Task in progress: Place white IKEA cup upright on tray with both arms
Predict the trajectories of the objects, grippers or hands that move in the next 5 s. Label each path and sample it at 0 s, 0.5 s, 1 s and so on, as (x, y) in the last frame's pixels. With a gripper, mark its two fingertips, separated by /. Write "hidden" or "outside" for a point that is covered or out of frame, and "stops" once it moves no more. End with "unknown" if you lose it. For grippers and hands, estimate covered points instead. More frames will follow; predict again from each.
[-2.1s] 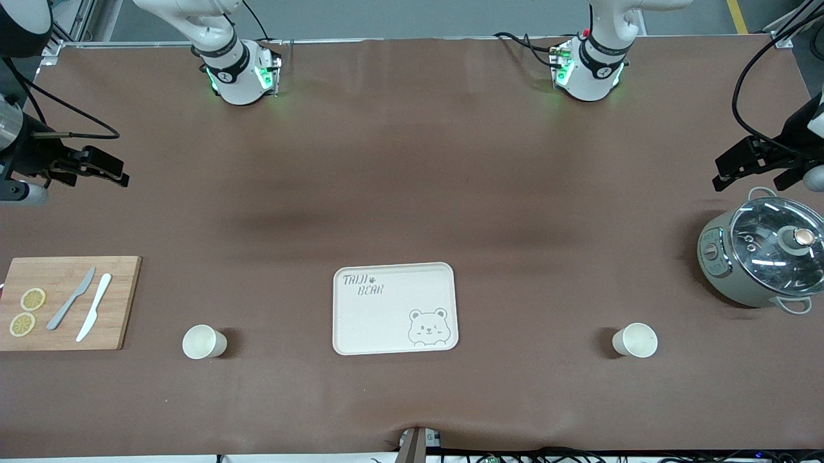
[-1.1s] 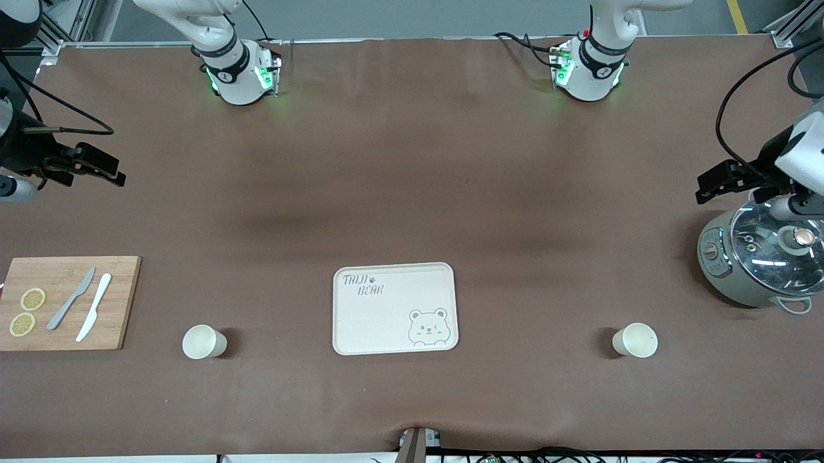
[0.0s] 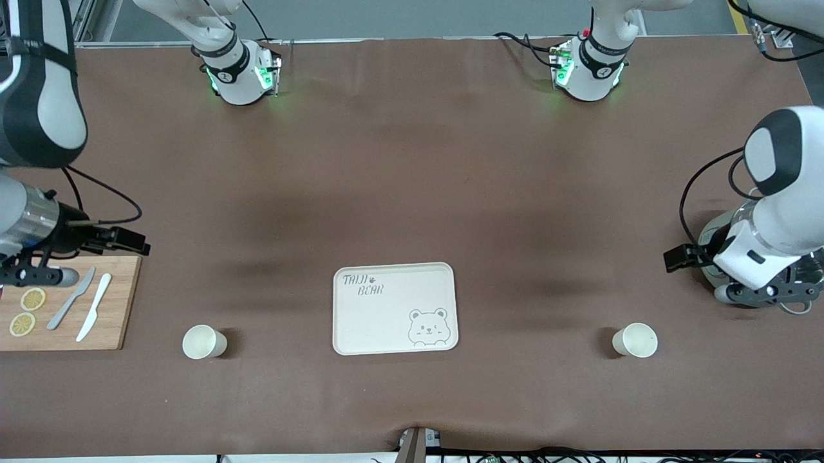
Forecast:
white cup: (635, 341) (635, 341) (635, 341) (635, 341) (635, 341) (635, 341) (632, 341) (616, 343) (600, 344) (567, 342) (529, 333)
robot's left gripper: (669, 270)/(715, 269) (668, 298)/(713, 296) (664, 318)/(705, 315) (648, 332)/(687, 329) (637, 338)/(675, 336) (644, 340)/(659, 339) (649, 342)/(650, 342) (653, 347)/(654, 347) (621, 345)/(622, 345) (578, 340)/(580, 339) (538, 328)/(539, 327)
robot's right gripper: (105, 251)/(147, 252) (121, 288)/(161, 289) (142, 309)/(179, 310) (158, 322)/(193, 323) (161, 330)/(196, 331) (166, 340)/(201, 339) (168, 341)/(202, 341) (170, 343)/(204, 342) (183, 344)/(201, 343) (193, 344)/(195, 344) (193, 345)/(194, 345)

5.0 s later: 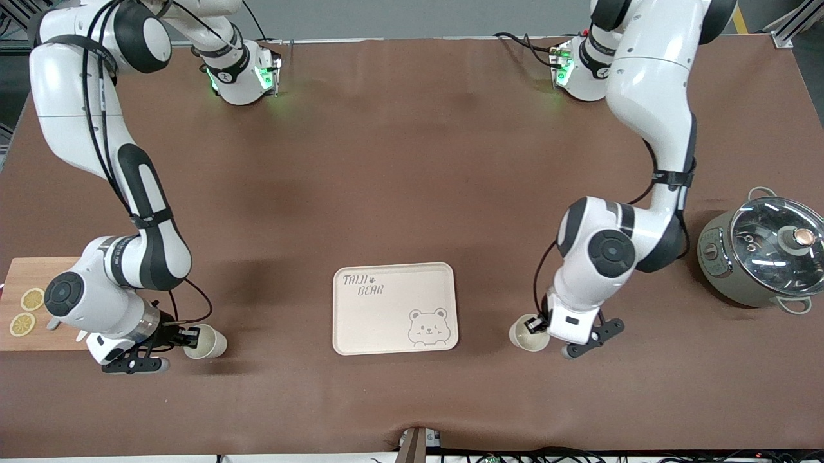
white cup: (203, 342) (209, 341) (245, 337) (284, 332) (317, 321) (335, 318) (347, 316) (350, 315) stops
white cup: (529, 333) (493, 319) (467, 306) (443, 293) (434, 288) stops
robot's left gripper: (538, 328)/(539, 327) (502, 314)/(503, 313) (473, 299)/(474, 298) (452, 287)/(453, 286) (445, 283)/(446, 282) (440, 289)/(448, 283) (431, 300)/(459, 281) (448, 308)/(479, 286) (486, 309)/(520, 288) (529, 301)/(567, 284) (582, 282)/(623, 270)
robot's right gripper: (193, 345)/(194, 345) (195, 343)/(197, 343) (230, 338)/(232, 338) (271, 329)/(272, 329) (308, 317)/(310, 317) (326, 313)/(328, 314) (338, 314)/(339, 315) (341, 313)/(343, 313) (344, 311)/(346, 312) (335, 309)/(353, 316) (321, 301)/(353, 314)

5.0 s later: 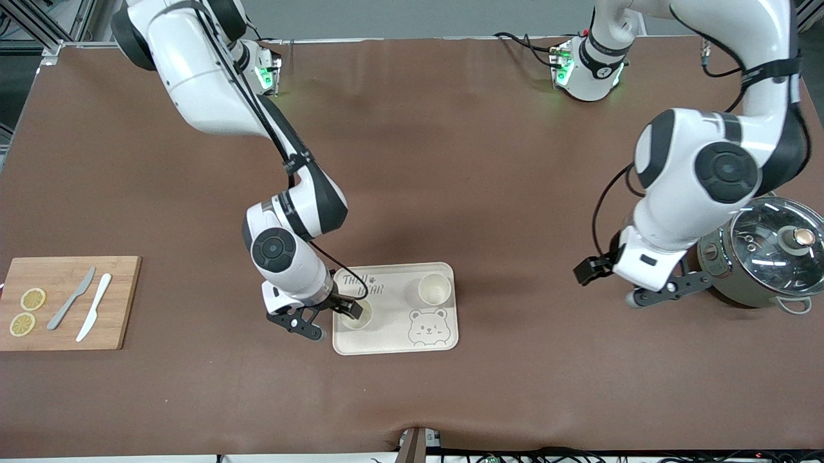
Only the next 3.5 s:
robot's left gripper: (582, 282)/(623, 270) (624, 267)/(669, 261) (657, 253)/(704, 250) (681, 247)/(732, 245) (707, 233)/(761, 230) (710, 229)/(766, 225) stops
robot's right gripper: (321, 301)/(353, 314) (284, 252)/(324, 265) (227, 175)/(274, 187) (120, 135)/(170, 141) (42, 143)/(93, 147) (36, 142)/(87, 146) stops

